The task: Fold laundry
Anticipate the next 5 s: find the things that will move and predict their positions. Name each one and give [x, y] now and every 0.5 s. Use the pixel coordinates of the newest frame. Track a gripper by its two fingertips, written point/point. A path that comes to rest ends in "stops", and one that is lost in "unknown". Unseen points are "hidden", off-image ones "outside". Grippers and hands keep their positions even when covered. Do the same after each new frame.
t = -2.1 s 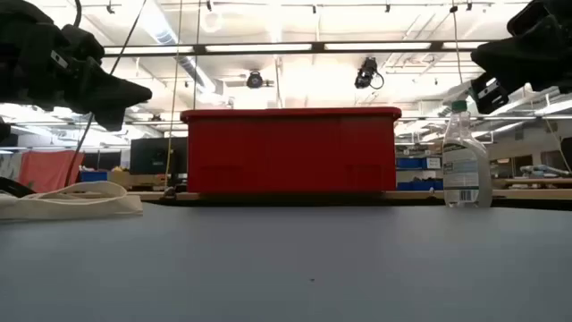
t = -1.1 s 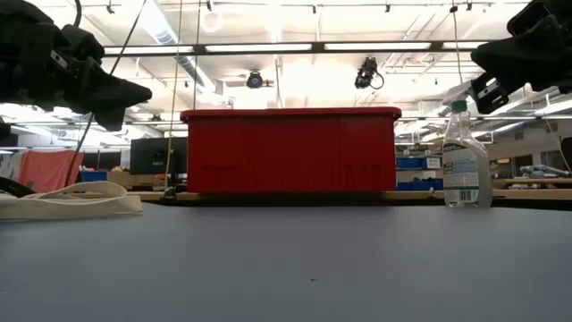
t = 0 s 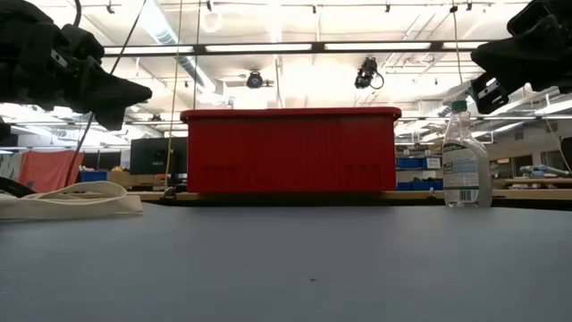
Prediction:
yellow shirt: hidden hidden hidden hidden hidden hidden hidden hidden [281, 75] [302, 72] [301, 140]
robot's left gripper: [152, 95]/[151, 93] [156, 84]/[155, 81] [193, 65]/[194, 63] [237, 90]/[245, 83] [253, 132]/[262, 127] [253, 157]/[262, 154] [254, 170]/[258, 169] [264, 72]/[264, 72] outside outside outside
robot's right gripper: [478, 55]/[472, 60] [473, 51]/[467, 56] [434, 34]/[432, 40] [394, 20]/[395, 25] [359, 42]/[360, 47] [341, 63]/[343, 68] [342, 75]/[344, 79] [344, 77]/[345, 81] [345, 69]/[345, 73] [347, 42]/[347, 42] [373, 24]/[373, 25]

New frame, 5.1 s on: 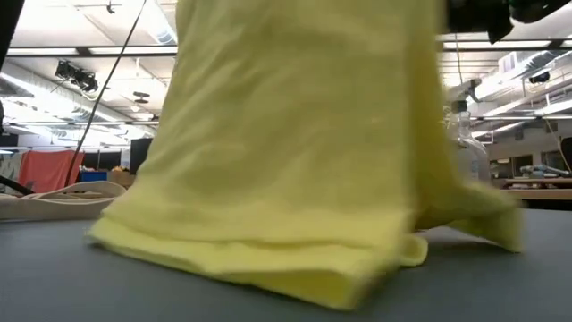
yellow shirt: [299, 157] [335, 192] [350, 195] [350, 195] [350, 195] [352, 195] [350, 185] [346, 169] [322, 160] [310, 165] [357, 184]
robot's left gripper: outside [324, 58]/[325, 57] [288, 134]/[300, 125] [269, 136]/[277, 121] [217, 142]/[204, 128] [248, 195]/[241, 204] [251, 218]/[250, 223] [240, 198]/[239, 198] outside outside [204, 50]/[204, 50]
robot's right gripper: [376, 16]/[376, 18] [378, 59]/[378, 60] [402, 101]/[407, 109] [425, 123]/[427, 136] [440, 154]/[421, 157] [410, 186]/[388, 171] [422, 219]/[408, 203] [424, 210]/[423, 210] outside outside [329, 25]/[337, 32]

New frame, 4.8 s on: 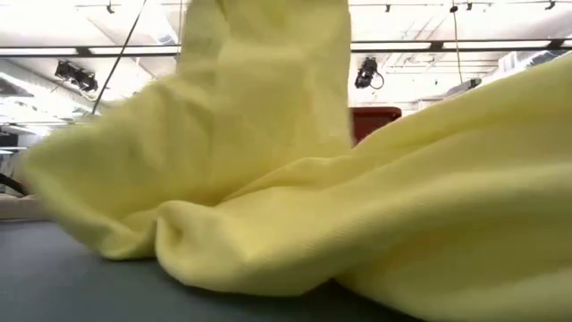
yellow shirt: [326, 179] [402, 192] [405, 195] [414, 193] [426, 186] [438, 179] [433, 201] [433, 201] [435, 201] [434, 207] [425, 211]
robot's left gripper: outside [195, 128]/[198, 129] [183, 147]/[196, 146] [240, 139]/[252, 126] [242, 229]/[253, 225] [278, 193]/[281, 191] [257, 169]/[261, 166] [281, 150]/[286, 144] [293, 107]/[308, 81] [230, 149]/[255, 103] [248, 178]/[264, 163]
robot's right gripper: outside [330, 68]/[342, 75] [352, 95]/[354, 114] [423, 152]/[420, 160] [536, 255]/[536, 255] [531, 233]/[531, 234] outside outside [484, 112]/[483, 114] outside outside

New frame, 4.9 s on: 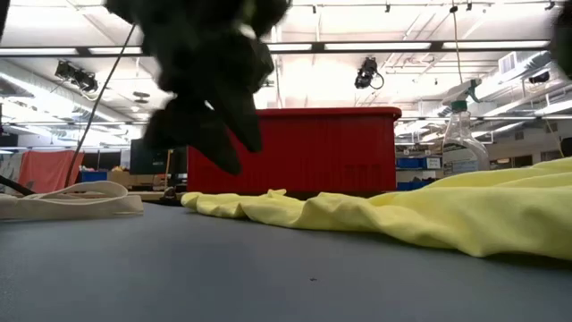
yellow shirt: [433, 212] [389, 209] [344, 205] [314, 203] [304, 204] [295, 204] [201, 216] [194, 225] [188, 234] [188, 234] [282, 243]
robot's left gripper: [242, 173]/[261, 154] [242, 195]/[253, 190] [191, 228]/[199, 228] [46, 199]/[44, 179] [235, 154]/[246, 139] [249, 194]/[253, 188] [191, 227]/[193, 213] [331, 141]/[344, 115] [269, 159]/[277, 141] [207, 168]/[207, 154] [183, 173]/[181, 160]
robot's right gripper: outside [510, 194]/[510, 195] [447, 230]/[447, 230] [381, 183]/[381, 183] [472, 144]/[472, 145] [561, 221]/[561, 221] [434, 207]/[434, 207] [385, 153]/[389, 156] [393, 120]/[399, 128] [303, 172]/[310, 180] [375, 230]/[376, 231]

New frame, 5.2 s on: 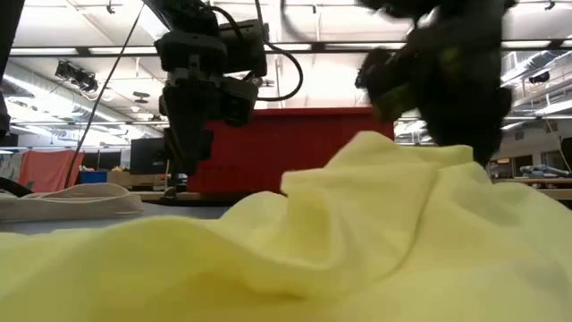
yellow shirt: [344, 249] [344, 249] [344, 249] [382, 242] [446, 230] [484, 224] [484, 224] [484, 225] stops
robot's left gripper: [188, 173]/[189, 160] [216, 171]/[220, 159] [236, 133]/[223, 115] [138, 159]/[94, 147] [258, 165]/[264, 136] outside outside outside outside outside outside
robot's right gripper: [457, 202]/[458, 203] outside [570, 50]/[568, 64] outside outside outside outside outside outside outside outside

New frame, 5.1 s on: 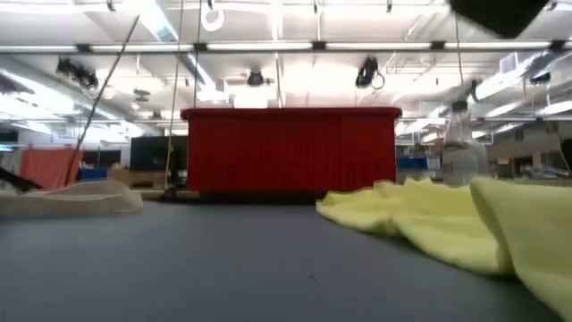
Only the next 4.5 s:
yellow shirt: [483, 229] [483, 229] [488, 218] [497, 200] [490, 210] [483, 220] [483, 219] [484, 220] [483, 180] [469, 199]
robot's left gripper: outside outside outside [513, 119]/outside [509, 149]/outside outside outside outside outside [338, 51]/[338, 49]
robot's right gripper: outside outside outside outside outside outside outside outside [504, 121]/[505, 122] [461, 140]/[476, 150]

